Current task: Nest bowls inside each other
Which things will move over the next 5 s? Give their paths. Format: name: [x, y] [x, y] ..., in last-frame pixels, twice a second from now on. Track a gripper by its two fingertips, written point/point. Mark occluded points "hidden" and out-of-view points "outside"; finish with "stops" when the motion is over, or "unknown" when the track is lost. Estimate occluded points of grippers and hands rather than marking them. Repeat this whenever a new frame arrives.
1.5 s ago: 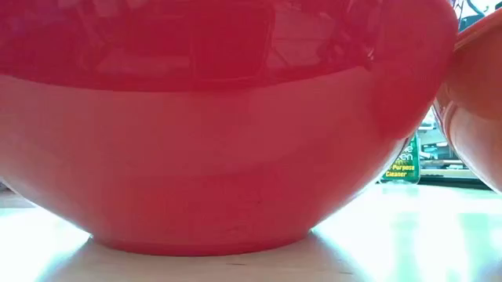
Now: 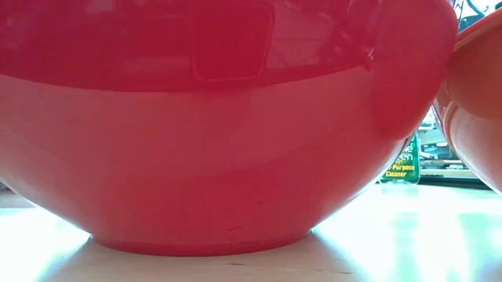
large red bowl: [201, 110] [201, 110] [201, 110] [201, 110] [201, 110] [201, 110] [201, 110] [199, 110] [196, 110] [193, 110] [188, 110]
orange bowl: [488, 100] [488, 100] [488, 100] [488, 100] [488, 100] [488, 100] [488, 100] [487, 100] [485, 99] [482, 89] [474, 43]
right gripper: outside outside outside outside outside outside [467, 55]/[494, 43] [468, 64]/[491, 53] [469, 65]/[485, 56] [471, 67]/[480, 59] outside

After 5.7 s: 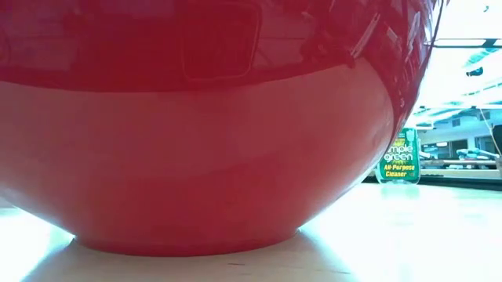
large red bowl: [187, 110] [187, 110] [207, 109] [215, 108] stops

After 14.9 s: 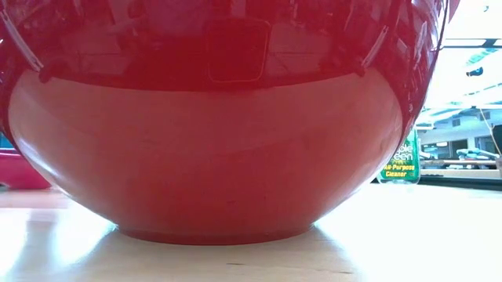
pink bowl: [26, 169] [34, 169] [53, 165] hidden hidden hidden hidden hidden hidden hidden hidden
blue bowl: [16, 147] [22, 148] [33, 146] hidden hidden hidden hidden hidden hidden hidden hidden
left gripper: outside [26, 178]/[35, 169] [38, 177]/[45, 168] outside outside outside outside outside outside outside outside

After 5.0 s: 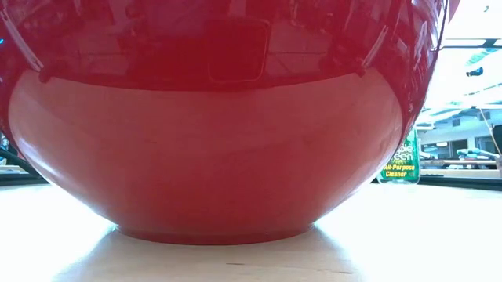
right gripper: outside outside outside [398, 75]/[387, 51] [389, 91]/[383, 64] [382, 101]/[379, 73] [376, 102]/[375, 76] stops

